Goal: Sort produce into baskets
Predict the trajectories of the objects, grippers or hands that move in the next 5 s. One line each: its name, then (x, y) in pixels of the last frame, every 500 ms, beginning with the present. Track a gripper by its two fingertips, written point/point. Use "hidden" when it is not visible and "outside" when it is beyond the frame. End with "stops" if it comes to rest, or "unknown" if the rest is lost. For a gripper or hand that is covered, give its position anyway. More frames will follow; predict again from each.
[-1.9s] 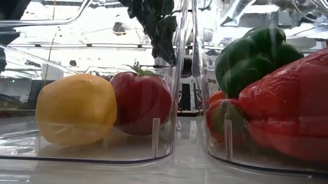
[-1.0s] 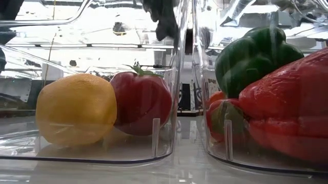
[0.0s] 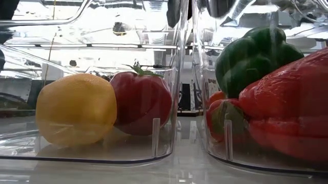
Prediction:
dark purple eggplant: (219, 2) (221, 32) (222, 51) (224, 71) (224, 83) stops
robot's left gripper: outside (205, 30)/(207, 15) outside outside (114, 5)/outside (98, 15)/(96, 4) (87, 20)/(86, 11) (91, 34)/(90, 27) (84, 24)/(83, 19) (84, 28)/(83, 24) (86, 27)/(86, 23)
robot's right gripper: outside outside outside outside outside/(260, 3) (265, 9)/(265, 27) (272, 9)/(272, 26) (272, 12)/(272, 30) (268, 16)/(268, 34) (263, 24)/(263, 42) (259, 26)/(257, 45)

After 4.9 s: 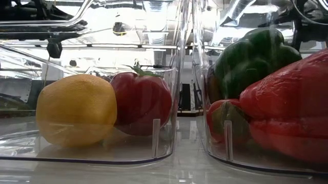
robot's left gripper: (85, 28)/(84, 24) (88, 32)/(87, 28) (90, 48)/(90, 44) (89, 51)/(89, 49) stops
robot's right gripper: (260, 26)/(259, 45) (260, 24)/(256, 44) (258, 31)/(256, 50) (258, 31)/(255, 50) (257, 46)/(255, 58) stops

